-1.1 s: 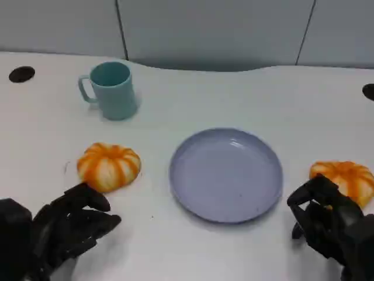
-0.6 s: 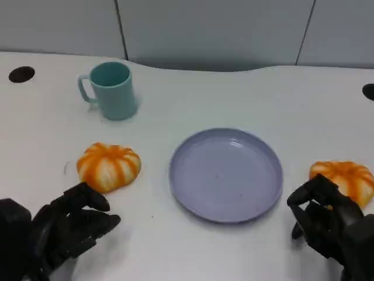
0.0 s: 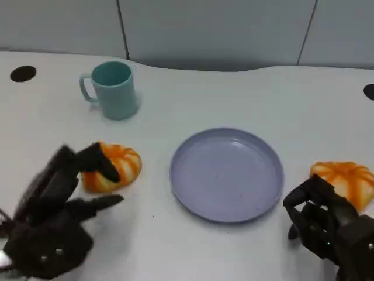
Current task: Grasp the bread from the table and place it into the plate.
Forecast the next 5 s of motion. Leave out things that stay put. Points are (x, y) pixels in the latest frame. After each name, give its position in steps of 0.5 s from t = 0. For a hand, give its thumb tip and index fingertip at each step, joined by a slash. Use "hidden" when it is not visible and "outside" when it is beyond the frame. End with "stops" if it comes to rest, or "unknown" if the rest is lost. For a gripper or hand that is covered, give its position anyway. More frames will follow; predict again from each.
orange striped bread: (109, 167) (109, 167) (109, 167) (109, 168) (108, 170) (113, 166) (132, 141) (180, 120) (224, 145) (216, 166) (212, 172)
left robot hand: (122, 198)/(117, 180) (108, 184)/(126, 134) (112, 186)/(122, 138) (118, 196)/(125, 147) (118, 192)/(125, 153) (122, 186)/(125, 155) (143, 158)/(137, 126) (188, 142)/(183, 107) (224, 169)/(233, 131) (225, 182)/(242, 133) (217, 167)/(233, 108)
right robot hand: (289, 209)/(285, 203) (282, 209)/(279, 202) (281, 208)/(278, 201) (282, 210)/(278, 204) (284, 213)/(280, 207) (284, 214)/(281, 208) (282, 211)/(279, 205) (280, 210)/(277, 204) (276, 212)/(273, 205) (273, 214)/(269, 207) (273, 213)/(269, 207)

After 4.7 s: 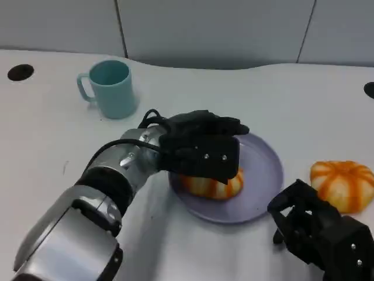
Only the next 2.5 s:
left robot hand: (226, 183)/(248, 130) (212, 156)/(223, 94) (160, 172)/(164, 132) (113, 195)/(110, 174) (112, 218)/(103, 207) (113, 216)/(103, 208)
right robot hand: (273, 214)/(269, 207) (273, 213)/(269, 207) (273, 214)/(269, 208) (274, 215)/(269, 210) (283, 214)/(277, 209) (285, 211)/(280, 205)

